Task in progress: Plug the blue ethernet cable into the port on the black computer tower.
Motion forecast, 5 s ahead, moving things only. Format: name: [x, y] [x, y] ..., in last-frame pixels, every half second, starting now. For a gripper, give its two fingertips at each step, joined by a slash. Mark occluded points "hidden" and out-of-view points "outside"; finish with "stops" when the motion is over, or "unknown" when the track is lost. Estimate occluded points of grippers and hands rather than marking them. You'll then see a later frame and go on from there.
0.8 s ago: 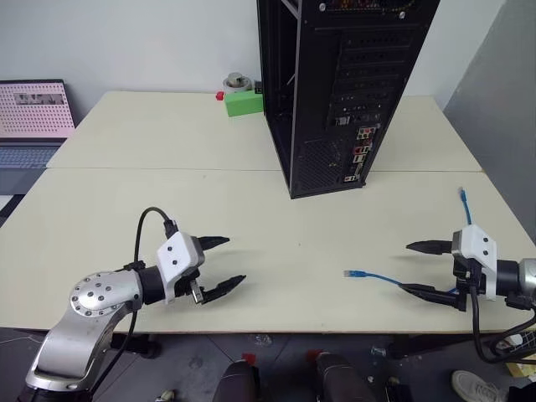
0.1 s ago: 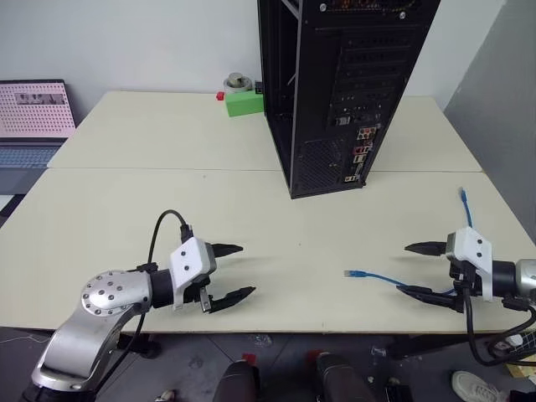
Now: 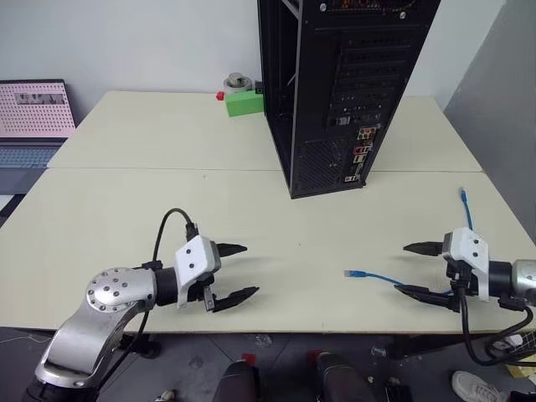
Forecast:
blue ethernet cable: [434, 261] [434, 261] [434, 260] [408, 257] [386, 256] stops
left gripper: [248, 249]/[260, 288] [265, 249]/[274, 291] [275, 251]/[283, 294] [288, 249]/[294, 290] [299, 249]/[303, 285] [298, 260]/[300, 275] [301, 255]/[300, 264] [306, 241]/[301, 252] [303, 238]/[300, 252] [300, 237]/[297, 253] [294, 231]/[295, 255]
right gripper: [403, 248]/[394, 286] [390, 257]/[382, 284] [380, 267]/[376, 279] [350, 264]/[349, 270] [326, 261]/[325, 267] [324, 263]/[323, 268] [323, 253]/[320, 267] [323, 234]/[316, 263] [316, 236]/[309, 259] [313, 240]/[308, 254] [315, 243]/[312, 250]

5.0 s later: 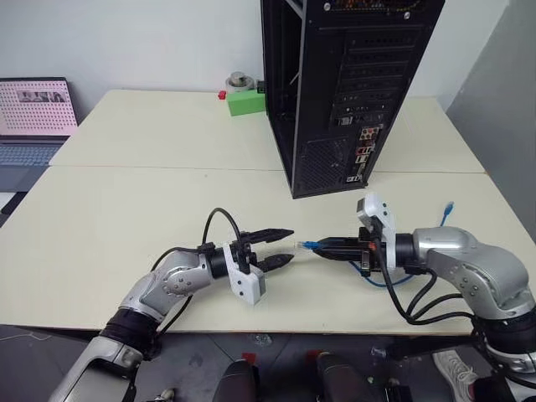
blue ethernet cable: [387, 259] [413, 233] [422, 218] [420, 215] [418, 215] [419, 215] [417, 214] [413, 212] [411, 211] [406, 209] [407, 209]
left gripper: [294, 231]/[295, 255] [293, 194]/[319, 216] [294, 176]/[329, 196] [293, 171]/[328, 191] stops
right gripper: [315, 243]/[312, 250] [366, 184]/[362, 190] [376, 162]/[372, 167] [372, 159]/[368, 163] [368, 158]/[363, 162] [369, 155]/[365, 159] [369, 154]/[365, 158] [364, 153]/[360, 157] [361, 152]/[357, 156] [357, 149]/[353, 154] [359, 148]/[350, 157]

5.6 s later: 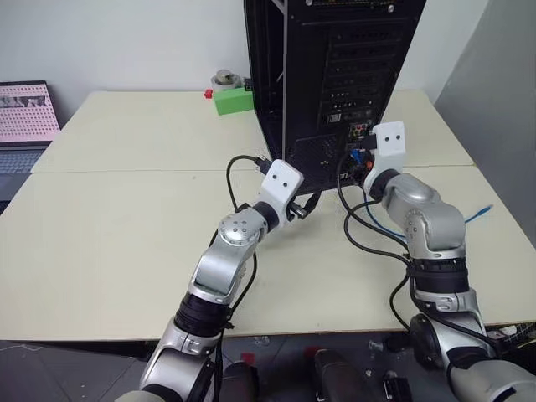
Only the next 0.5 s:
left gripper: [286, 169]/[322, 189] [251, 165]/[280, 185]
right gripper: [362, 146]/[347, 161] [399, 155]/[371, 177]

